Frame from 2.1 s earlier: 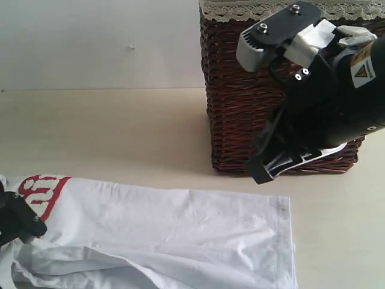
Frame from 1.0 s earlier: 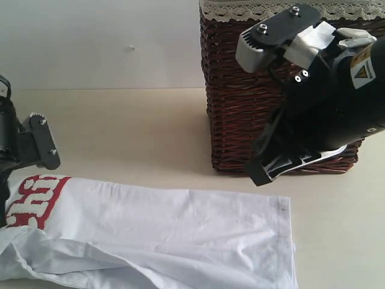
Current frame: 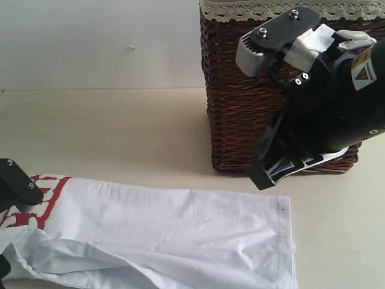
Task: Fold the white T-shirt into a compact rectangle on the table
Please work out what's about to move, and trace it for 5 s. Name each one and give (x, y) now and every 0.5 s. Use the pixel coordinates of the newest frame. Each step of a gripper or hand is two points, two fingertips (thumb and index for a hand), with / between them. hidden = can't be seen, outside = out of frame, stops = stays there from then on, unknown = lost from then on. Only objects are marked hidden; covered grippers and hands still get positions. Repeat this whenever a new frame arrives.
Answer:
white T-shirt with red lettering: (147, 238) (147, 238) (147, 237) (147, 237) (147, 237) (148, 236) (150, 227) (150, 224) (150, 224) (151, 220) (152, 218)
robot's left gripper: outside outside (1, 152)/(13, 185) outside/(8, 132) outside/(18, 202) (5, 196)/(7, 197) (55, 152)/(56, 154) (26, 126)/(47, 157) outside/(3, 242) outside (26, 118)/(35, 144)
robot's right gripper: (259, 155)/(259, 155) (259, 155)/(259, 155) (259, 155)/(259, 155) (259, 155)/(259, 155) (257, 158)/(257, 158) (257, 158)/(257, 158) (257, 158)/(257, 157) (257, 158)/(257, 157) (254, 163)/(255, 162) (252, 165)/(252, 165) (251, 165)/(252, 165)

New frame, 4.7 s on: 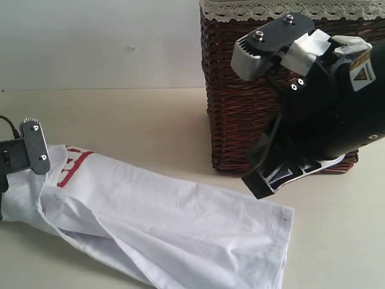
white T-shirt with red lettering: (152, 218) (152, 218) (151, 219) (150, 225) (150, 236) (148, 236) (147, 235) (145, 232) stops
robot's left gripper: outside/(4, 176) (19, 99)/(38, 120) (5, 153)/(5, 153) outside outside outside outside outside outside outside outside
robot's right gripper: (252, 165)/(252, 165) (251, 166)/(251, 165) (251, 171)/(251, 171) (247, 179)/(247, 178) (247, 179)/(247, 179) (229, 179)/(229, 179) (224, 210)/(224, 209) (238, 211)/(238, 210) (224, 187)/(224, 187) (234, 118)/(234, 118) (241, 111)/(241, 110)

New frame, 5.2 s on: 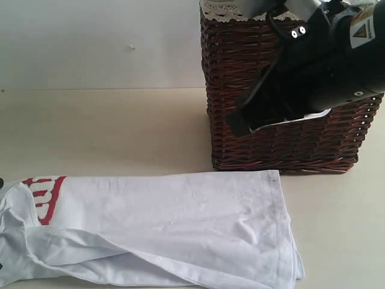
white T-shirt with red lettering: (144, 231) (144, 229) (144, 229) (144, 229) (144, 228) (144, 226) (144, 224) (144, 222) (143, 220) (143, 220) (145, 226)
robot's left gripper: outside outside outside outside outside outside outside outside outside (8, 170)/(9, 171) (26, 228)/(27, 229)
robot's right gripper: (241, 111)/(241, 111) (240, 112)/(241, 112) (240, 112)/(241, 112) (241, 114)/(241, 114) (242, 119)/(242, 119) (242, 120)/(242, 120) (242, 120)/(242, 120) (242, 121)/(242, 121) (242, 122)/(242, 122) stops

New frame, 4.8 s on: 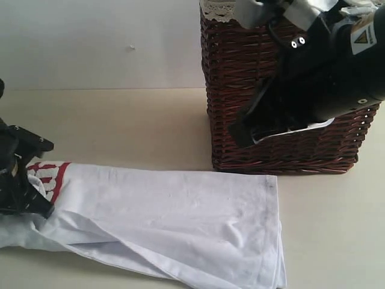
white T-shirt with red lettering: (143, 220) (149, 236) stops
robot's left gripper: (19, 213)/(20, 213) (22, 245)/(22, 245) (61, 199)/(61, 199) (87, 268)/(87, 268) (96, 238)/(97, 238) (68, 208)/(68, 208) (60, 187)/(61, 187) outside outside outside outside
robot's right gripper: (243, 124)/(243, 124) (243, 125)/(243, 125) (235, 143)/(235, 143) (232, 147)/(232, 146) (236, 151)/(236, 151) (243, 221)/(244, 221) (253, 256)/(253, 256) (240, 218)/(241, 217) (236, 186)/(257, 167) (257, 175)/(280, 152) (257, 175)/(280, 152)

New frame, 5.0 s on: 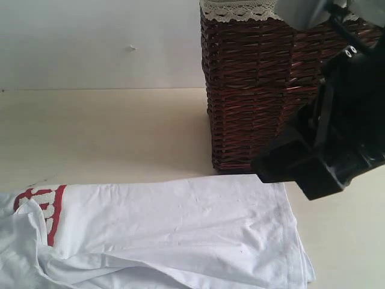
white T-shirt with red lettering: (149, 237) (152, 237) (161, 229) (163, 216) (192, 216) (262, 232) (271, 241) (271, 240) (270, 238) (257, 240) (205, 243)
human hand: outside outside outside outside outside outside outside outside (8, 239)/(9, 256) (34, 258)/(40, 275) outside
robot's left gripper: outside outside outside (39, 151)/(45, 150) (154, 144)/(160, 144) (285, 209)/(293, 212) (317, 210)/(378, 232) (278, 180)/(312, 193) (214, 221)/(221, 225) (207, 240)/(207, 241) (149, 247)/(150, 247)
robot's right gripper: (257, 175)/(280, 152) (257, 176)/(279, 153) (256, 175)/(279, 152) (256, 175)/(279, 152) (256, 174)/(278, 151) (276, 132)/(300, 109) (288, 123)/(312, 99) (291, 127)/(314, 102) (294, 129)/(316, 104) (294, 130)/(316, 104) (297, 138)/(319, 112)

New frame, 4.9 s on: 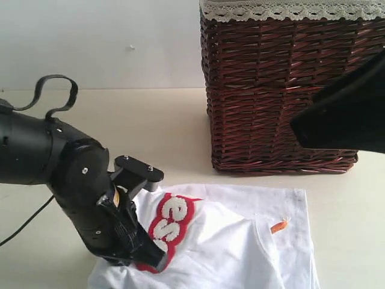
white T-shirt with red lettering: (211, 244) (185, 241) (159, 238) (151, 237) (147, 237) (146, 237) (146, 237) (152, 233) (163, 227) (171, 224) (168, 231)
robot's left gripper: (147, 267)/(148, 267) (173, 233)/(174, 233) (118, 238)/(119, 239) (104, 222)/(104, 222) (110, 160)/(111, 160) outside outside outside outside outside outside
robot's right gripper: (297, 138)/(319, 112) (298, 139)/(319, 113) (298, 139)/(319, 113) (289, 145)/(312, 120) (236, 210)/(272, 178) (187, 238)/(225, 218) (183, 267)/(219, 251) (185, 271)/(200, 265) (170, 208)/(174, 207) (217, 183)/(222, 179) (207, 195)/(230, 178)

